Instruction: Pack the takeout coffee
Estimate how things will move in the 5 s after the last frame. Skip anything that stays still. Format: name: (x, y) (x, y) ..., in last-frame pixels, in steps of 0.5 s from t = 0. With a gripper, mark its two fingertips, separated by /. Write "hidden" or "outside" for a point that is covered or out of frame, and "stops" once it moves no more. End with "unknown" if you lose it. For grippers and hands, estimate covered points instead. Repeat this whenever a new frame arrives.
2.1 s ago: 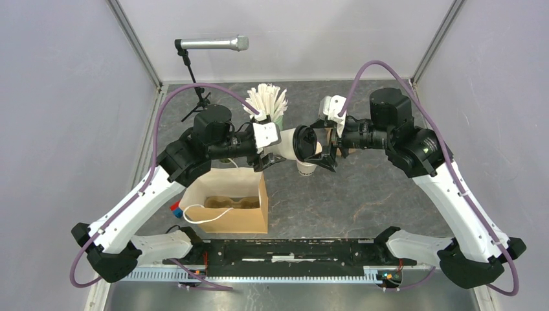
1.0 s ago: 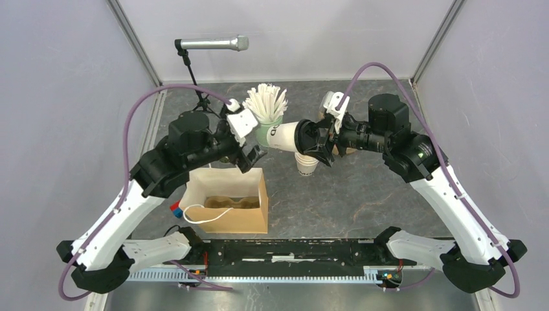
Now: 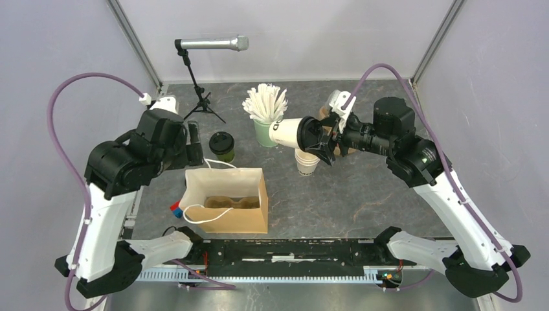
white coffee cup with black lid: (294, 132) (296, 133) (298, 134) (300, 131) (304, 122) (294, 134) (287, 150) (282, 153) (273, 172) hidden hidden
brown paper bag with white handles: (226, 200) (226, 200) (226, 200) (228, 199) (249, 191) (265, 179) (276, 174) (274, 176) (274, 177) (273, 180) (272, 181)
dark cardboard cup carrier: (232, 205) (232, 205) (232, 205) (234, 205) (252, 193) (267, 183) (278, 178) (276, 180) hidden hidden hidden
robot's left gripper: (169, 155)/(199, 152) (172, 166)/(197, 162) (175, 176)/(197, 172) (193, 182)/(193, 182) (227, 157)/(227, 157) (237, 146)/(237, 146) (238, 155)/(241, 153) (229, 162)/(242, 157) (227, 165)/(240, 160) (233, 170)/(241, 168) (240, 157)/(240, 157)
robot's right gripper: (306, 147)/(318, 123) (308, 150)/(319, 125) (311, 150)/(324, 125) (313, 147)/(326, 122) (318, 139)/(332, 113) (310, 144)/(320, 117) (306, 166)/(314, 140) (293, 161)/(300, 136) (281, 186)/(284, 158) (279, 199)/(280, 170) (273, 184)/(277, 155)

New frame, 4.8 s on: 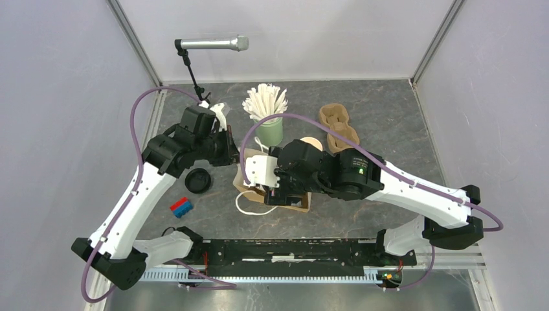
brown paper bag with white handles: (273, 181) (269, 179) (265, 181) (264, 189) stops
robot's left gripper: (243, 160)/(243, 160) (234, 161)/(234, 161) (218, 180)/(232, 179) (224, 190)/(235, 189) (228, 196)/(232, 196) (221, 193)/(233, 192) (225, 180)/(234, 180) (229, 185)/(233, 185) (234, 189)/(234, 189) stops
robot's right gripper: (279, 192)/(281, 163) (268, 183)/(271, 155) (268, 197)/(268, 170) (272, 207)/(270, 181) (272, 203)/(272, 177) (269, 207)/(267, 181) (270, 209)/(268, 183) (269, 208)/(268, 182) (266, 203)/(265, 179) (267, 192)/(266, 168) (271, 188)/(269, 165)

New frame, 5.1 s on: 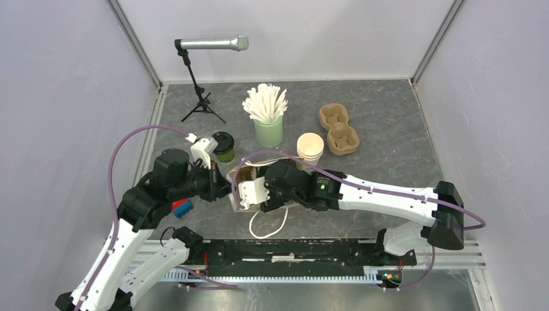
robot's left gripper: (235, 187)/(235, 187) (228, 195)/(235, 195) (227, 190)/(236, 189) (227, 191)/(227, 191) (226, 195)/(226, 195) stops
robot's right gripper: (274, 189)/(271, 166) (271, 189)/(268, 166) (270, 190)/(268, 168) (267, 190)/(266, 167) (262, 189)/(260, 166) (254, 189)/(253, 166) (254, 190)/(254, 168) (254, 188)/(255, 165) (256, 181)/(259, 159) (254, 182)/(257, 160) (273, 185)/(276, 162)

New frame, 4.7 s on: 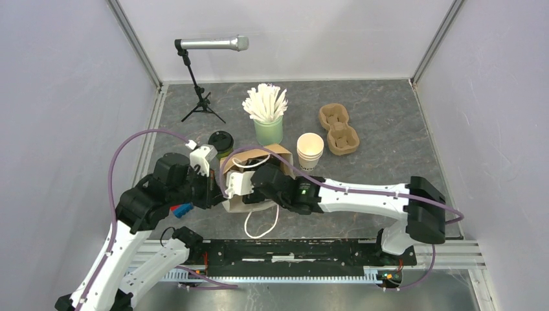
robot's right gripper: (259, 182)/(262, 159) (275, 189)/(276, 166) (261, 187)/(258, 165) (258, 188)/(253, 166) (259, 188)/(257, 167) (261, 188)/(260, 166) (258, 189)/(257, 166) (252, 191)/(251, 168) (248, 193)/(248, 171) (241, 195)/(242, 172) (242, 191)/(243, 171)

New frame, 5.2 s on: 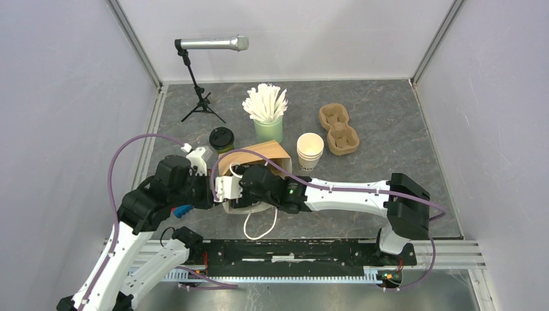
robot's left gripper: (227, 198)/(227, 198) (226, 197)/(226, 197) (227, 197)/(227, 197) (228, 198)/(228, 198) (228, 198)/(228, 198) (229, 196)/(229, 196) (229, 198)/(229, 198) (230, 198)/(230, 198) (234, 199)/(234, 199) stops
robot's right gripper: (243, 190)/(245, 169) (240, 189)/(242, 168) (236, 187)/(238, 170) (244, 188)/(249, 165) (245, 185)/(251, 165) (245, 180)/(257, 160) (244, 176)/(253, 164) (247, 177)/(248, 177) (254, 181)/(261, 168) (259, 183)/(266, 165) (254, 181)/(262, 164)

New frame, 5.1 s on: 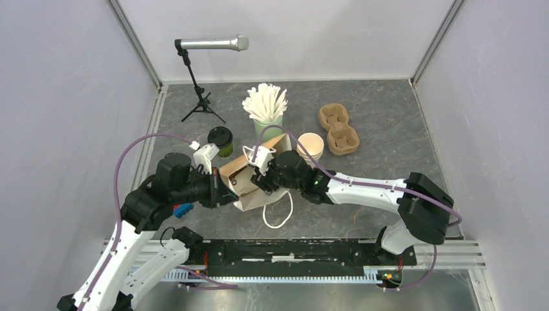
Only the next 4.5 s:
white coffee cup with black lid: (248, 180) (248, 180) (249, 181) (254, 179) (260, 176) (267, 173) (265, 173) (261, 175) (261, 178) (258, 187)
brown paper bag with white handles: (256, 174) (256, 174) (256, 176) (264, 177) (271, 176) (279, 175) (278, 176) (273, 179) (273, 182) (274, 191)
stack of white paper cups: (310, 150) (310, 150) (310, 150) (315, 150) (321, 150) (328, 150) stops
robot's left gripper: (239, 197)/(239, 197) (239, 198)/(239, 198) (238, 198)/(238, 198) (239, 198)/(239, 198) (241, 193)/(241, 193) (247, 182)/(247, 182) (242, 179)/(242, 179) (236, 186)/(236, 186) (235, 184)/(235, 184) (231, 195)/(234, 193)
robot's right gripper: (254, 181)/(261, 167) (255, 179)/(257, 174) (257, 180)/(258, 175) (264, 179)/(265, 174) (274, 180)/(275, 175) (282, 173)/(283, 169) (280, 169)/(281, 166) (273, 174)/(274, 170) (275, 173)/(276, 169) (272, 183)/(273, 179)

